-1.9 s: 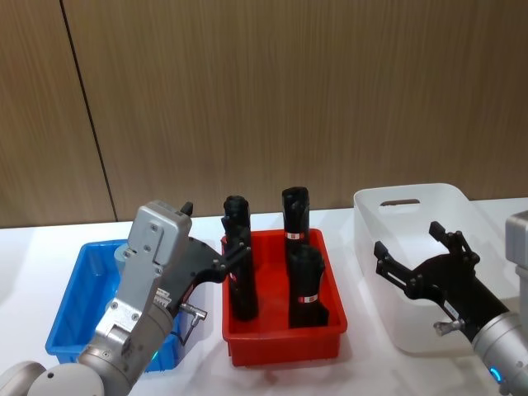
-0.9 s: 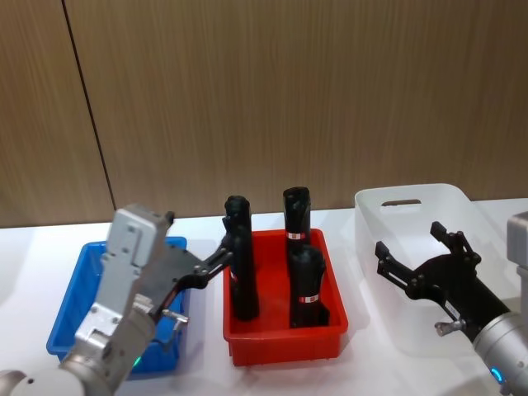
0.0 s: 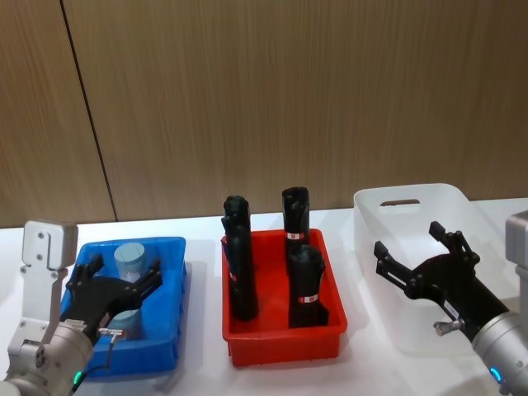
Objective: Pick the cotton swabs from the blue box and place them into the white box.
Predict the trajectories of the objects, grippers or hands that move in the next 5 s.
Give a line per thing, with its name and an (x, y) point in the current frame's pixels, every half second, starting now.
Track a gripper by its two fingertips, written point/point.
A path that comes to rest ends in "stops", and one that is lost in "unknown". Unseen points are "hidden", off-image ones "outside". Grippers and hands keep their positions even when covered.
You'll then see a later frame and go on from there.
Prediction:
cotton swab jar with blue lid: (125, 318) (125, 318) (125, 318) (125, 318) (126, 318) (126, 316) (126, 315) (126, 293) (136, 270) (159, 261) (186, 266)
robot's left gripper: (102, 262)/(155, 268) (94, 284)/(145, 287) (92, 301)/(142, 303) (93, 309)/(142, 311) (95, 316)/(143, 316) (102, 314)/(145, 315) (113, 308)/(144, 309) (110, 286)/(142, 289) (117, 253)/(150, 261) (142, 241)/(173, 256) (174, 242)/(201, 264)

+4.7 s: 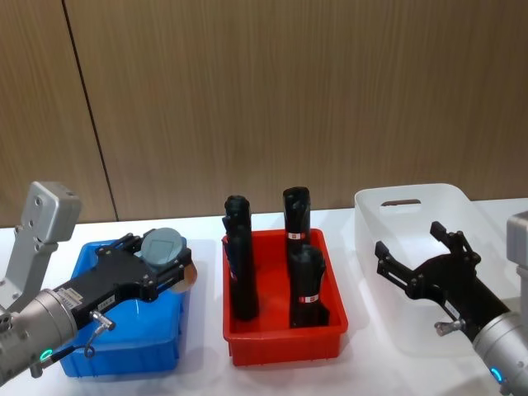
cotton swab jar with blue lid: (169, 261) (198, 269) (224, 288) (234, 302) (240, 312) (242, 315) stops
robot's left gripper: (155, 240)/(184, 258) (188, 245)/(211, 269) (217, 259)/(233, 289) (232, 275)/(243, 310) (238, 283)/(246, 320) (239, 285)/(247, 323) stops
robot's right gripper: (379, 244)/(432, 225) (379, 244)/(432, 225) (379, 244)/(432, 224) (379, 244)/(432, 225) (379, 244)/(432, 224) (373, 244)/(424, 222) (357, 265)/(402, 234) (347, 298)/(383, 258) (329, 318)/(360, 273) (305, 339)/(333, 289) (281, 352)/(309, 299)

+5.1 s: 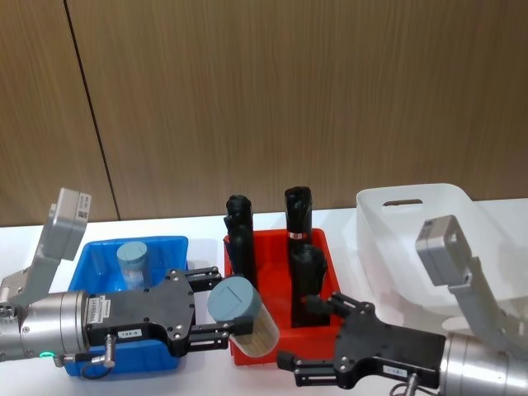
cotton swab jar with blue lid: (240, 317) (240, 317) (240, 317) (240, 317) (239, 317) (239, 318) (243, 315) (266, 303) (311, 277) (357, 245) (397, 222)
robot's left gripper: (240, 286)/(247, 325) (240, 286)/(247, 325) (240, 286)/(247, 325) (240, 286)/(247, 325) (240, 286)/(247, 325) (240, 286)/(247, 325) (237, 278)/(248, 335) stops
robot's right gripper: (277, 354)/(305, 300) (254, 360)/(282, 304) (237, 358)/(265, 302) (224, 358)/(253, 302) (221, 354)/(247, 302) (223, 346)/(242, 309) (224, 346)/(243, 309) (245, 331)/(265, 297) (297, 301)/(319, 272) (341, 264)/(364, 241) (382, 235)/(407, 217)

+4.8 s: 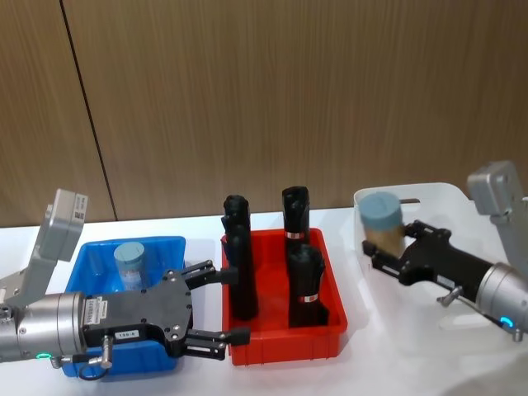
cotton swab jar with blue lid: (382, 226) (416, 233) (433, 297) (439, 299) (445, 300) stops
robot's left gripper: (237, 278)/(248, 335) (237, 278)/(248, 335) (237, 278)/(248, 335) (237, 277)/(248, 335) (241, 268)/(260, 321) (241, 256)/(269, 303) (236, 244)/(272, 286) (228, 234)/(269, 271) (215, 223)/(262, 255) (198, 214)/(250, 240) (191, 211)/(244, 235)
robot's right gripper: (365, 243)/(390, 223) (399, 233)/(425, 218) (405, 240)/(443, 221) (406, 242)/(446, 222) (394, 245)/(436, 224) (382, 247)/(428, 226) (379, 244)/(431, 225) stops

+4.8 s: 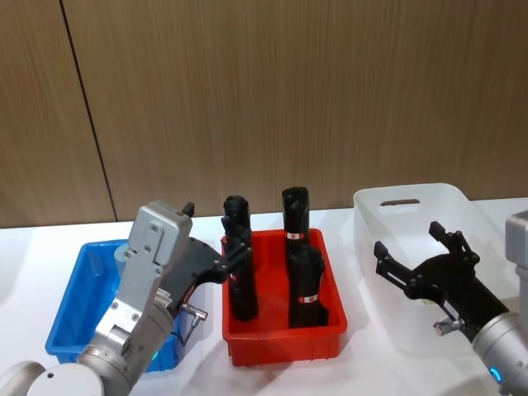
black garbage bag roll: (306, 290) (306, 290) (306, 290) (306, 290) (306, 290) (306, 290) (306, 290) (306, 290) (307, 290) (308, 285) (306, 266)
robot's right gripper: (379, 244)/(432, 225) (379, 244)/(432, 225) (369, 252)/(420, 227) (341, 278)/(385, 242) (319, 294)/(356, 256) (309, 294)/(344, 260) (297, 290)/(331, 259) (288, 281)/(323, 252) (287, 274)/(316, 252) (291, 266)/(307, 253) (292, 247)/(306, 236)

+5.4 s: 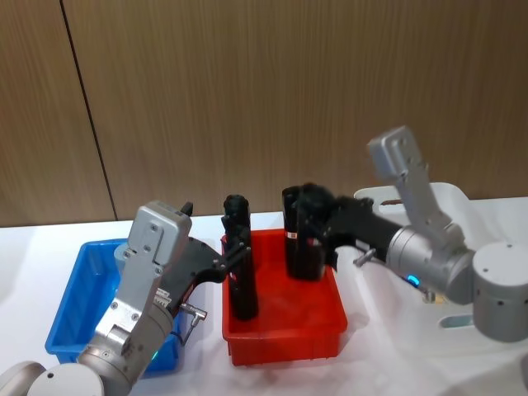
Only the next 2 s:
black garbage bag roll: (313, 233) (354, 184) (394, 170) (425, 185) (443, 232)
robot's right gripper: (303, 208)/(318, 198) (344, 157)/(360, 147) (390, 139)/(407, 129) (414, 157)/(431, 149) (411, 171)/(440, 158)

